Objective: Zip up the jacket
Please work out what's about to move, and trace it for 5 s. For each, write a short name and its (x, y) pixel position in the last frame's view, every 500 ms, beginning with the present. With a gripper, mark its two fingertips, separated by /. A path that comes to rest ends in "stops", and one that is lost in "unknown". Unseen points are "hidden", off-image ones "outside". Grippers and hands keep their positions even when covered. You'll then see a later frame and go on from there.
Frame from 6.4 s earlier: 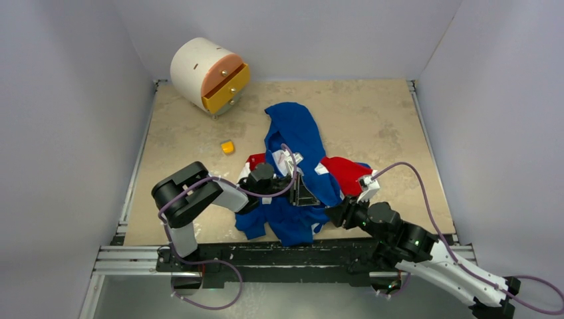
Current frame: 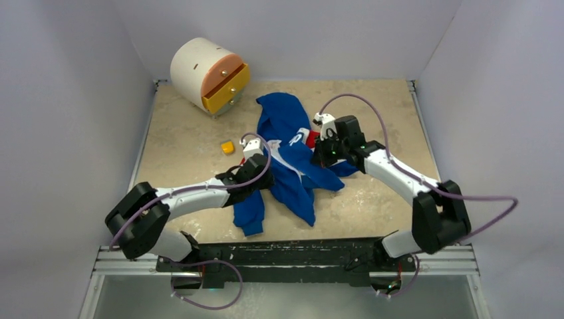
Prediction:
robot's left gripper: (271, 176)/(272, 176) (274, 132)/(275, 132) (273, 84)/(274, 85) (265, 78)/(266, 78) (250, 168)/(257, 166) (238, 160)/(254, 156) (266, 206)/(285, 209) (265, 211)/(272, 212) (254, 203)/(255, 203) (268, 194)/(269, 194) (241, 204)/(254, 202)
robot's right gripper: (311, 160)/(311, 160) (322, 138)/(322, 138) (328, 105)/(328, 105) (329, 90)/(329, 90) (316, 184)/(328, 186) (322, 174)/(342, 174) (325, 195)/(345, 197) (320, 210)/(337, 212) (319, 205)/(319, 205) (313, 200)/(313, 200) (316, 202)/(318, 202)

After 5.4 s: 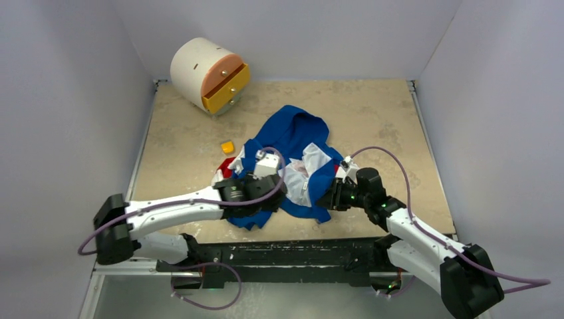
robot's left gripper: (258, 195)/(274, 199) (254, 213)/(269, 222) (257, 213)/(260, 215) (286, 212)/(288, 213) (277, 220)/(288, 225) (288, 215)/(303, 221) (277, 222)/(290, 227) (284, 223)/(286, 223) (268, 211)/(269, 211) (275, 208)/(276, 208) (278, 205)/(279, 205)
robot's right gripper: (316, 202)/(320, 202) (315, 202)/(321, 202) (315, 203)/(321, 203) (320, 201)/(322, 201) (319, 201)/(322, 201) (318, 203)/(323, 203) (319, 204)/(324, 204) (319, 208)/(327, 208) (316, 215)/(326, 215) (312, 218)/(320, 218) (312, 209)/(312, 209)

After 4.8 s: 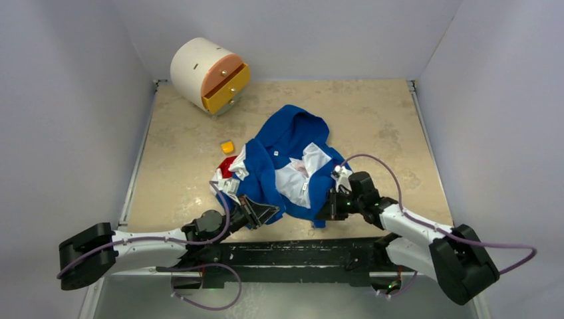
blue, red and white hooded jacket: (281, 169) (280, 171) (279, 173) (279, 176) (279, 177) stops
robot's left gripper: (279, 207)/(279, 207) (279, 200)/(279, 201) (285, 212)/(285, 213) (290, 211)/(290, 213) (293, 215)/(293, 217) (292, 214)/(292, 216) (294, 216)/(294, 218) (297, 217)/(297, 218) (296, 207)/(296, 208) stops
robot's right gripper: (315, 217)/(315, 217) (306, 200)/(306, 200) (306, 204)/(306, 204) (308, 208)/(308, 208) (307, 208)/(307, 208) (308, 208)/(308, 208) (308, 208)/(308, 208) (306, 204)/(306, 204) (303, 200)/(303, 200) (300, 195)/(300, 195) (298, 195)/(298, 195)

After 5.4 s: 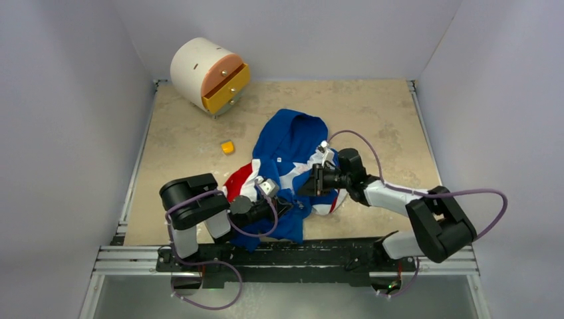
robot's right gripper: (297, 192)/(298, 192) (312, 188)/(320, 184) (304, 223)/(307, 219) (300, 212)/(305, 208) (304, 211)/(309, 208) (304, 213)/(311, 210) (304, 208)/(307, 206) (306, 211)/(309, 209) (304, 206)/(307, 205) (305, 198)/(308, 198) (304, 196)/(308, 196)

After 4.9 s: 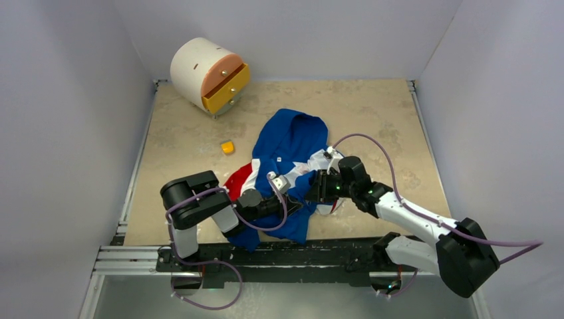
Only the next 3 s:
robot's right gripper: (304, 196)/(308, 196) (305, 199)/(307, 199) (312, 205)/(315, 204) (310, 211)/(314, 212) (309, 206)/(312, 207) stops

